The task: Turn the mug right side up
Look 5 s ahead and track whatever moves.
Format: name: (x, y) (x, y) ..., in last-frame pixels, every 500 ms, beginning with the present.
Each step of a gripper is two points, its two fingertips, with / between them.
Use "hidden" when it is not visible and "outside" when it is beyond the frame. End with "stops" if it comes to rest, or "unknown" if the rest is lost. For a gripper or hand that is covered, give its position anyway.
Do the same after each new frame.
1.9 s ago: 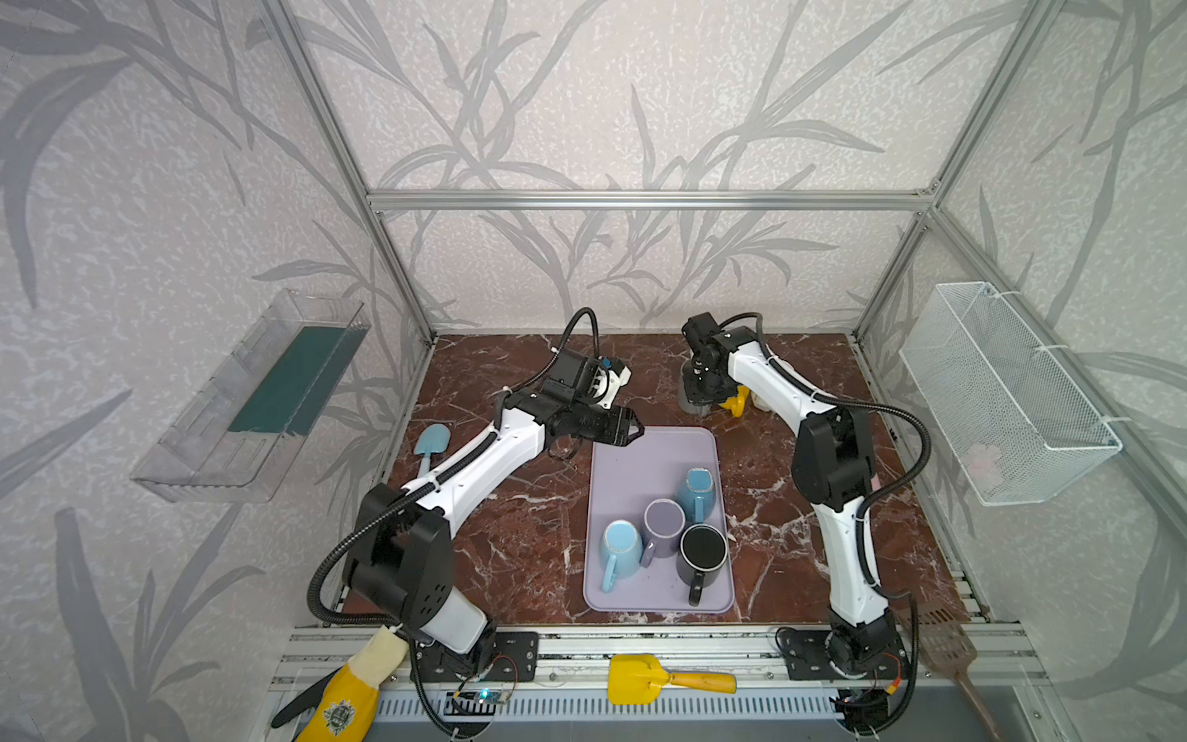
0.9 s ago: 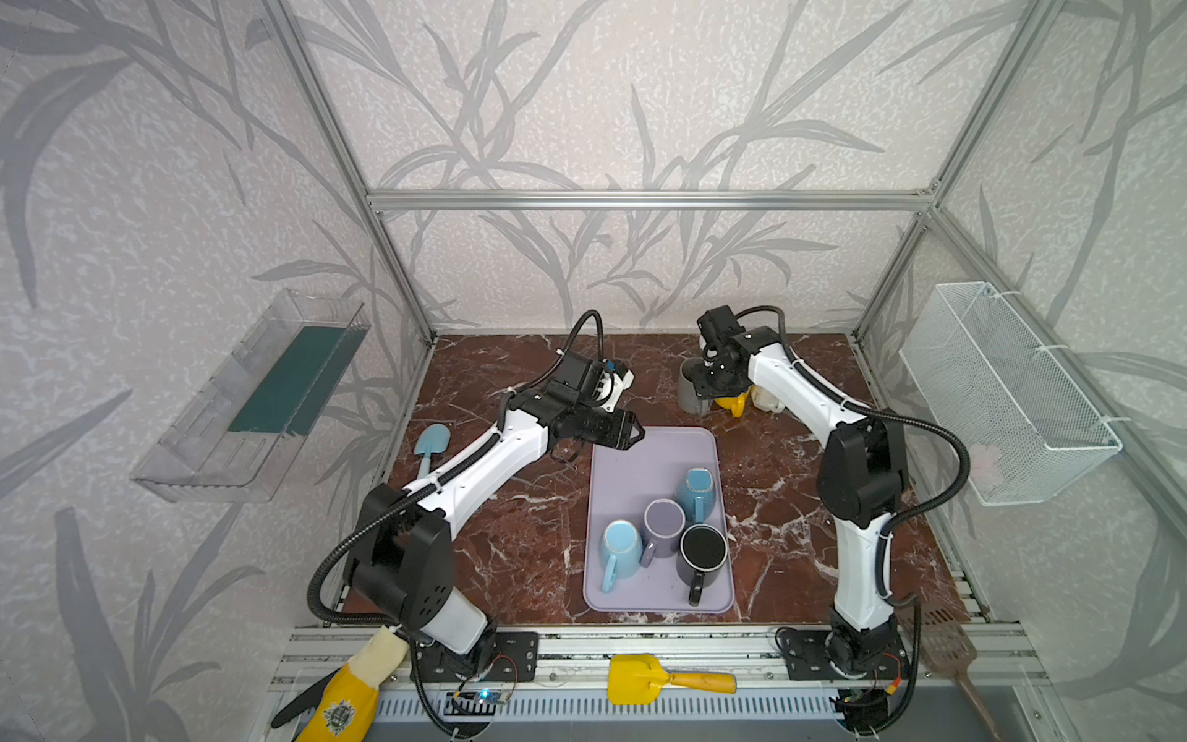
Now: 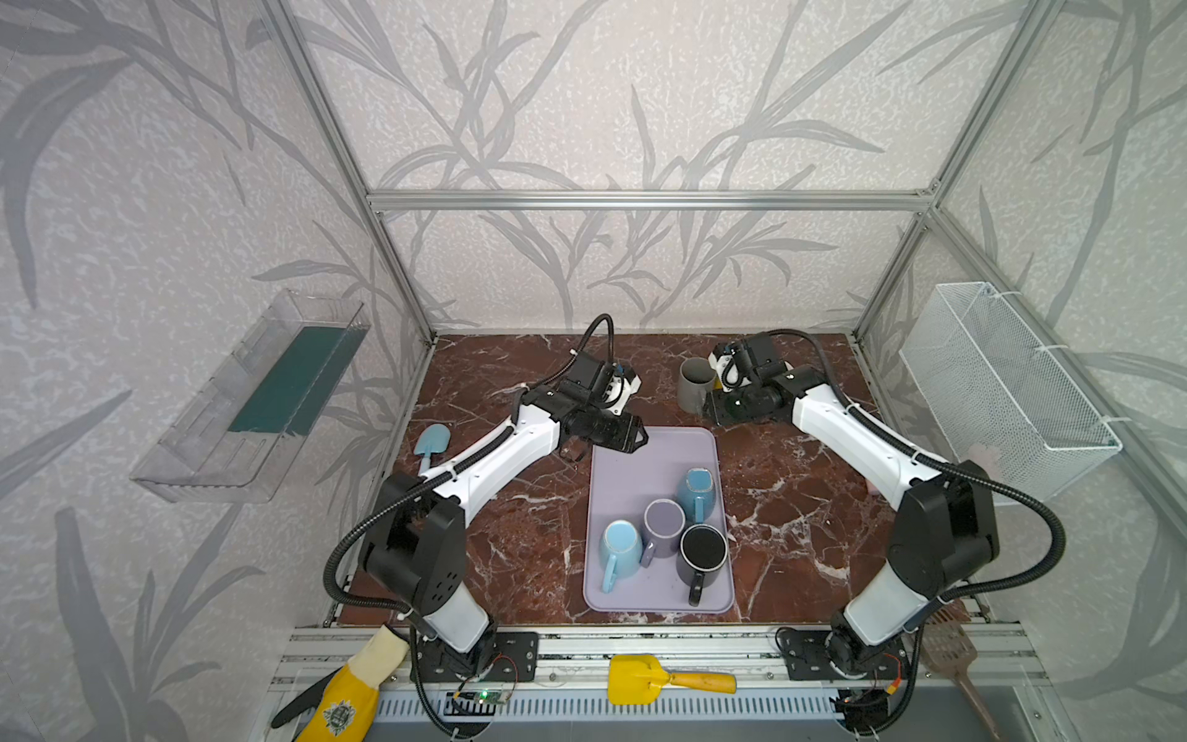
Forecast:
plain light blue mug: (619, 547) (619, 547) (619, 547) (619, 547) (619, 547) hidden hidden hidden (621, 510) (623, 497) (625, 474)
robot's left gripper: (628, 436)/(647, 440) (606, 478)/(628, 484) (587, 538)/(610, 542) (599, 567)/(622, 571) (604, 560)/(624, 564) (604, 565)/(617, 569) (607, 565)/(617, 568) (609, 565)/(615, 567) (609, 543)/(614, 545) (612, 513)/(617, 515) (615, 485)/(619, 486)

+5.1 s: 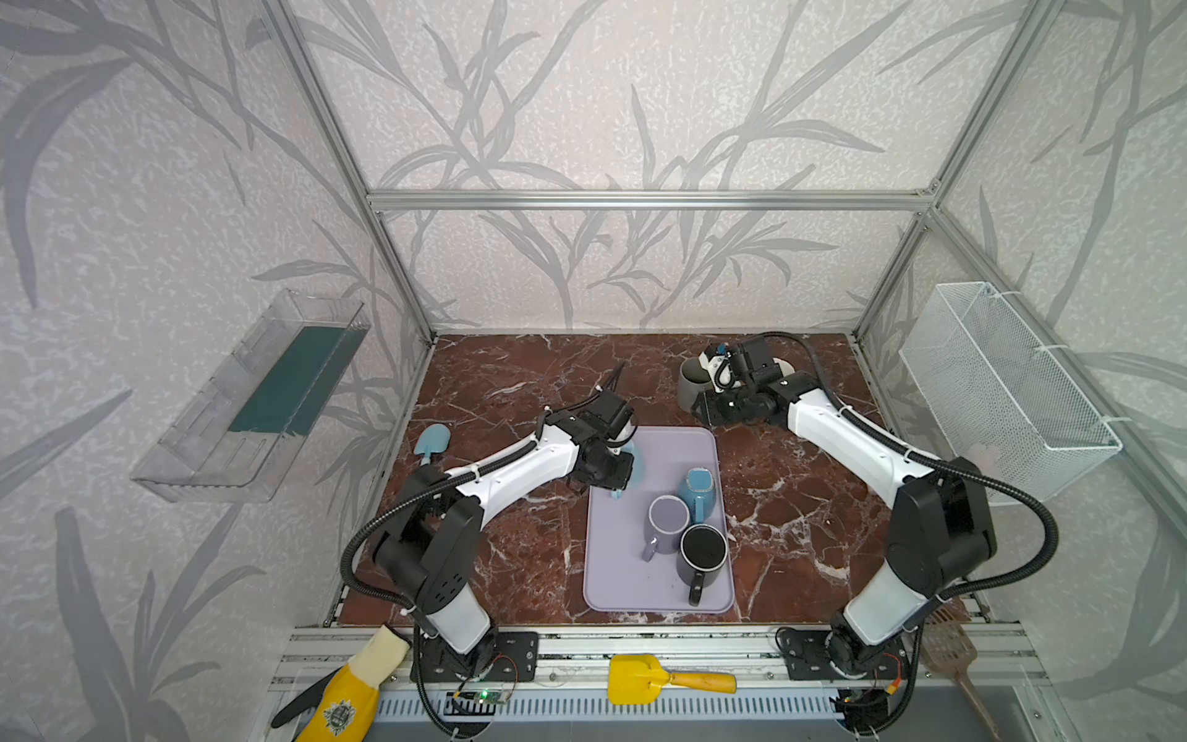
plain light blue mug: (625, 469) (623, 439) (619, 403) (618, 380) (619, 369) (621, 358) (621, 354) stops
robot's left gripper: (615, 480)/(619, 481) (616, 455)/(620, 455) (614, 423)/(618, 422) (613, 402)/(617, 401) (616, 390)/(618, 390) (618, 381)/(619, 381) stops
robot's right gripper: (691, 412)/(705, 410) (689, 413)/(702, 411) (681, 413)/(695, 412) (664, 409)/(674, 409) (652, 388)/(659, 390) (645, 381)/(649, 382) (638, 383)/(640, 384) (634, 378)/(635, 379) stops

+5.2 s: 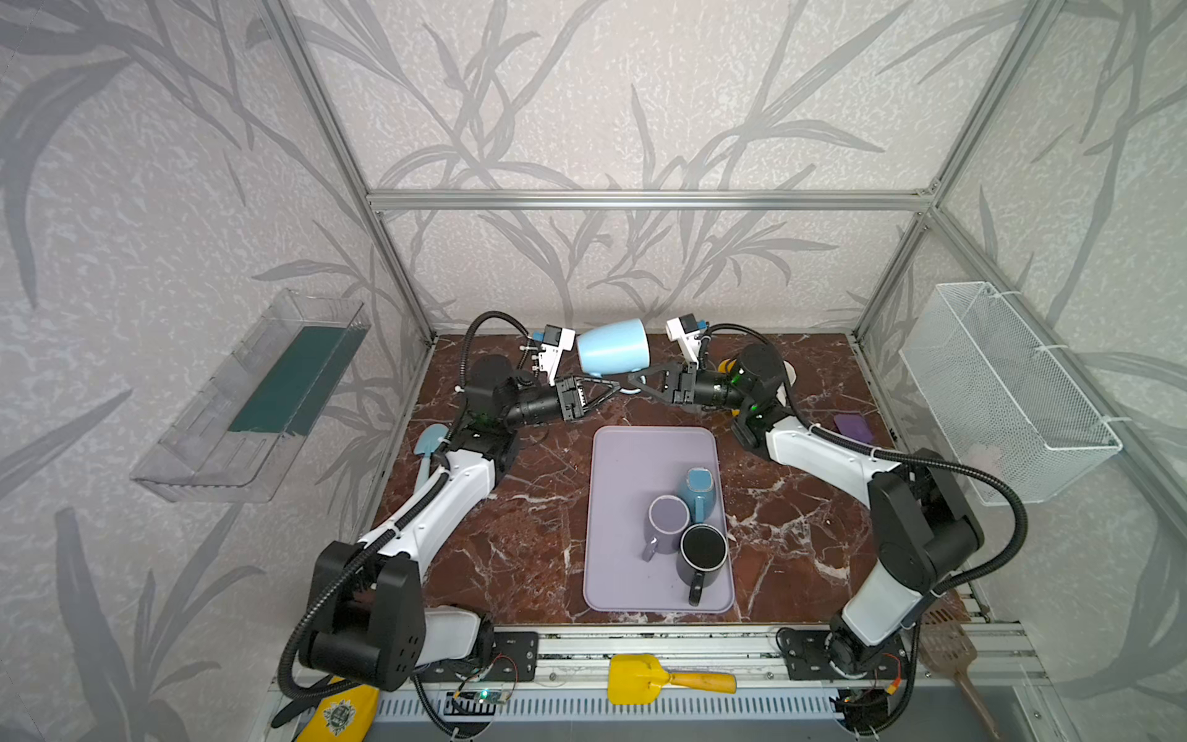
plain light blue mug: (614, 351) (612, 352) (612, 351) (613, 348) (614, 347) (616, 346) (616, 347) (614, 352) (624, 357) (636, 361) (643, 368)
robot's left gripper: (617, 385)/(620, 386) (617, 389)/(621, 390) (616, 390)/(619, 390) (614, 379)/(616, 378) (614, 377)/(615, 376) (615, 376)/(616, 375) (615, 374)/(616, 373) (609, 383)/(616, 383) (596, 398)/(609, 396) (591, 408)/(608, 406) (601, 415)/(620, 417)
robot's right gripper: (629, 376)/(628, 377) (628, 378)/(628, 379) (628, 384)/(628, 384) (622, 380)/(623, 379) (622, 379)/(623, 378) (618, 379)/(621, 378) (619, 376)/(621, 375) (620, 382)/(622, 381) (626, 392)/(629, 393) (640, 385)/(644, 385) (647, 397)/(653, 397)

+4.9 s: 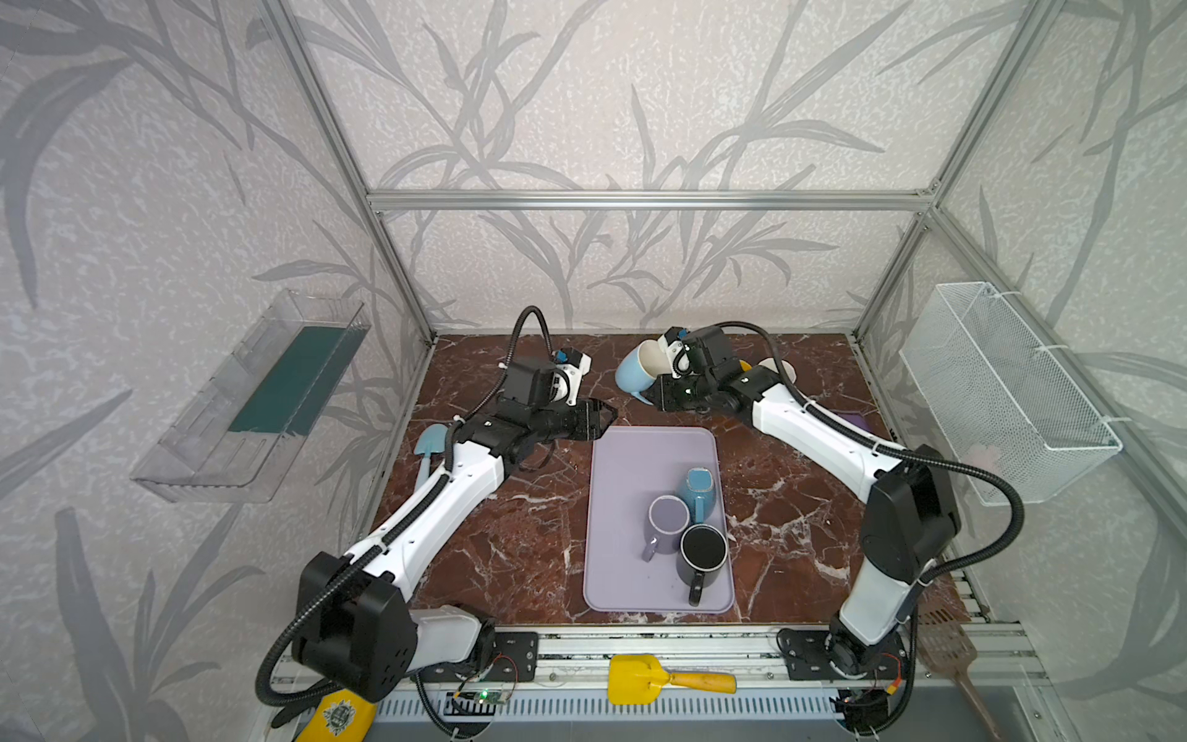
plain light blue mug: (642, 367) (649, 373) (651, 377) (655, 380) stops
robot's right gripper: (646, 394)/(651, 393) (651, 395)/(657, 395) (651, 397)/(657, 397) (656, 399)/(662, 398) (662, 404)/(667, 402) (662, 403)/(668, 402) (662, 405)/(668, 404) (662, 406)/(668, 404) (659, 398)/(669, 396) (660, 392)/(674, 389) (666, 395)/(683, 391)

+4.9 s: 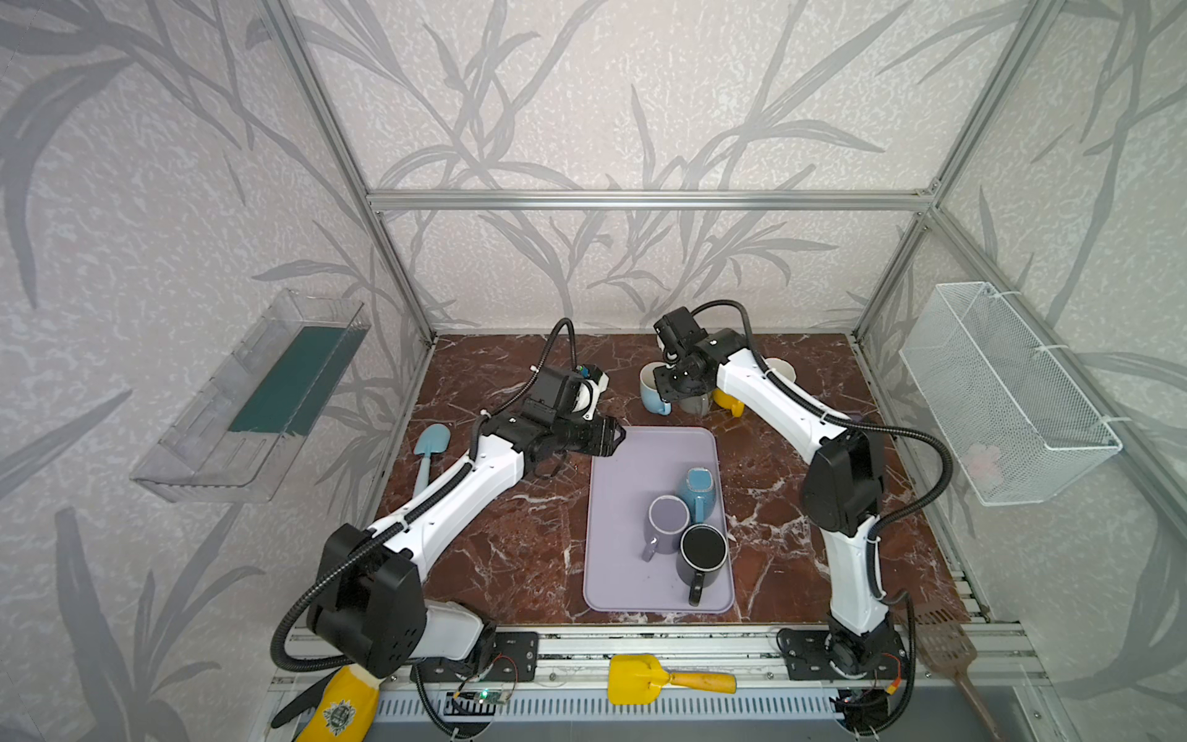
blue mug with yellow flower: (697, 492) (697, 492) (697, 492) (697, 492) (693, 482) (688, 473) (686, 468) stops
robot's right gripper: (664, 390)/(679, 387) (685, 409)/(704, 404) (698, 468)/(715, 463) (694, 501)/(710, 495) (692, 504)/(707, 499) (694, 482)/(707, 478) (692, 478)/(701, 475) stops

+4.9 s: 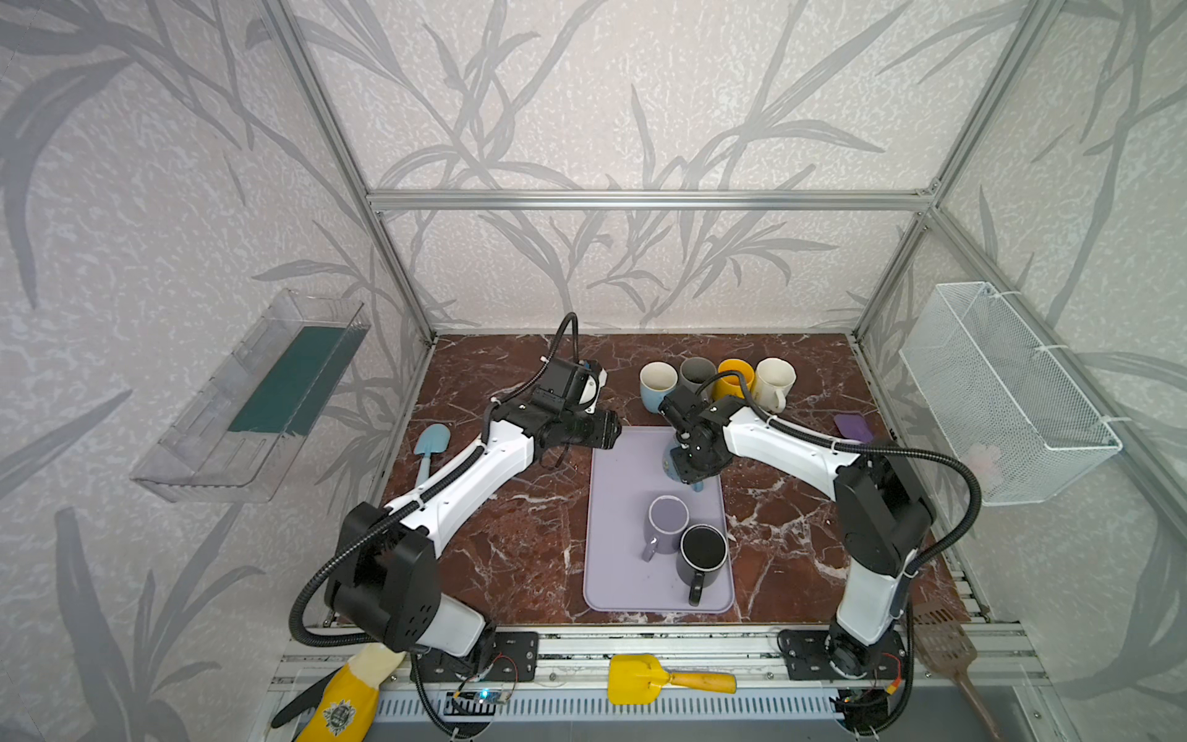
blue mug with yellow flower: (684, 462) (686, 453) (668, 425) (651, 397) (637, 374) (630, 361) (623, 357) (612, 359) stops
robot's left gripper: (595, 427)/(621, 431) (592, 427)/(618, 430) (586, 425)/(612, 426) (587, 422)/(611, 421) (585, 416)/(606, 413) (593, 403)/(605, 398) (599, 392)/(607, 388) stops
robot's right gripper: (691, 473)/(698, 471) (694, 467)/(700, 465) (687, 446)/(693, 445) (662, 420)/(666, 420) (640, 391)/(643, 391) (634, 380)/(635, 381) (622, 382)/(623, 382) (612, 386)/(612, 386) stops

